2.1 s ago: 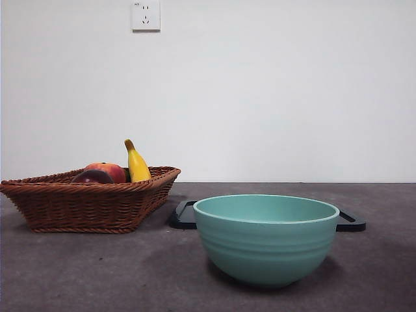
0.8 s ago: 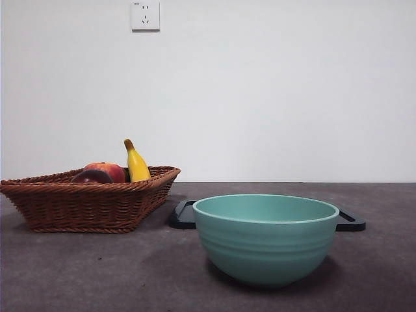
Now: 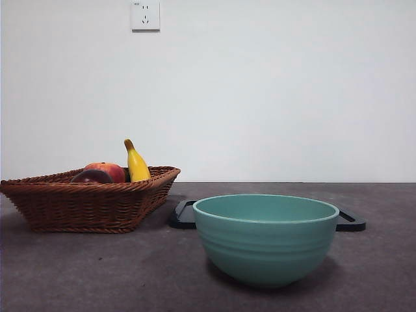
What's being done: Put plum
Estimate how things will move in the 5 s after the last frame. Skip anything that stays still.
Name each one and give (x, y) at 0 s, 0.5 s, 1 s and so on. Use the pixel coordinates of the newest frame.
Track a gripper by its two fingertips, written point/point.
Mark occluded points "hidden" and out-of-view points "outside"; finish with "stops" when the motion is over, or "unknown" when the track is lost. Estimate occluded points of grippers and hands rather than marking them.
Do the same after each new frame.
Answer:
dark red plum: (93, 189) (93, 189) (93, 189) (93, 189) (93, 189) (93, 189) (93, 189) (99, 154) (150, 91) (216, 113) (256, 206)
left gripper: outside outside outside (4, 59)/(51, 16) (52, 105)/(103, 85) (66, 173)/(116, 167) (75, 193)/(118, 191) (83, 158)/(119, 159) (133, 101)/(173, 98) (197, 127)/(241, 124) (239, 214)/(283, 222)

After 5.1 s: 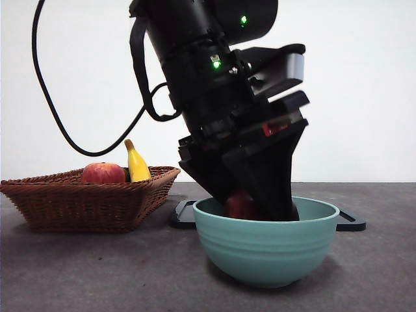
dark red plum: (261, 217) (268, 229) (268, 229) (268, 229) (268, 229) (268, 229) (268, 229) (268, 229) (268, 229) (267, 222) (249, 173)
teal bowl: (266, 239) (266, 239) (266, 239) (266, 239) (266, 239) (266, 239) (266, 239) (266, 239) (266, 239) (265, 231) (247, 180)
left gripper: (244, 224)/(288, 234) (249, 225)/(299, 236) (246, 149)/(292, 146) (140, 49)/(178, 31) (56, 43)/(65, 19) (23, 66)/(0, 37) (27, 60)/(0, 33) stops
right gripper: outside outside outside outside outside outside (358, 55)/(395, 98) (301, 156)/(342, 173) (299, 205)/(329, 212) (298, 212)/(308, 212) (280, 168)/(287, 168)

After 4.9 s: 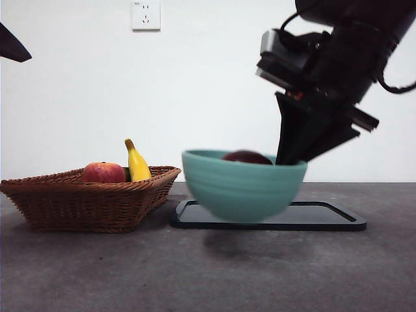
dark red plum: (246, 178) (256, 162) (259, 191) stops
teal bowl: (244, 186) (255, 167) (259, 196) stops
left gripper: (29, 59)/(0, 32) (29, 59)/(0, 32) (29, 59)/(0, 32) (29, 59)/(0, 32) (29, 59)/(0, 32) (29, 59)/(0, 32) (38, 55)/(12, 27) (83, 36)/(70, 1) (152, 65)/(164, 41) (209, 127)/(240, 112) (235, 163)/(274, 155)
right gripper: (278, 172)/(286, 172) (283, 159)/(289, 160) (287, 183)/(293, 185) (293, 82)/(312, 89) (344, 0)/(364, 10) outside outside outside outside outside outside

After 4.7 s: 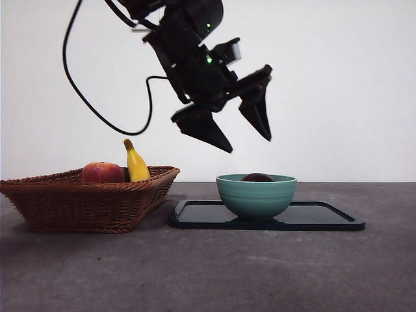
dark red plum: (258, 192) (258, 192) (258, 192) (260, 183) (263, 173) (228, 76) hidden hidden (87, 132) (92, 178) (92, 188)
left gripper: (231, 151)/(270, 140) (238, 170)/(276, 165) (242, 184)/(280, 181) (245, 178)/(282, 177) (248, 170)/(283, 171) (212, 77)/(248, 70) outside outside (72, 129)/(110, 129) (83, 174)/(115, 176) (83, 174)/(116, 175)

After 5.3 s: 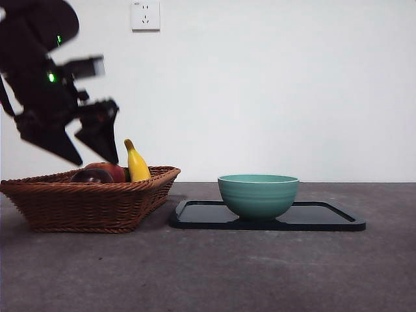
teal bowl: (259, 196) (259, 196) (259, 196) (259, 196) (259, 196) (259, 196) (259, 196) (257, 183) (263, 116) (272, 103) (266, 181)
left gripper: (81, 164)/(117, 163) (68, 72)/(103, 53) (30, 38)/(12, 0) (25, 40)/(0, 3) stops
right gripper: outside outside outside outside (349, 33)/(377, 57) (290, 112)/(323, 125) (276, 170)/(303, 179) (280, 172)/(294, 177) (295, 108)/(302, 110) (305, 90)/(314, 93) (299, 161)/(309, 163)

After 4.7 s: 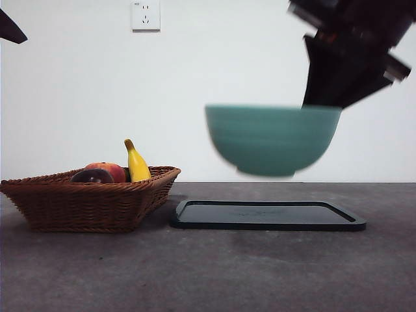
teal bowl: (272, 139) (261, 217) (262, 234) (259, 237) stops
left gripper: (25, 41)/(0, 4) (25, 41)/(0, 4) (25, 41)/(0, 4) (25, 41)/(0, 4) (20, 43)/(0, 6) (16, 44)/(0, 7) (14, 45)/(0, 8) (21, 25)/(21, 10) (23, 18)/(29, 10) (23, 18)/(29, 10) outside
right gripper: (304, 120)/(313, 122) (294, 197)/(305, 198) (296, 215)/(305, 216) (282, 199)/(310, 203) (337, 92)/(362, 119) (381, 21)/(402, 63) (393, 20)/(411, 62) (397, 34)/(406, 51) (398, 39)/(404, 47) (396, 37)/(402, 45) (395, 36)/(401, 45)

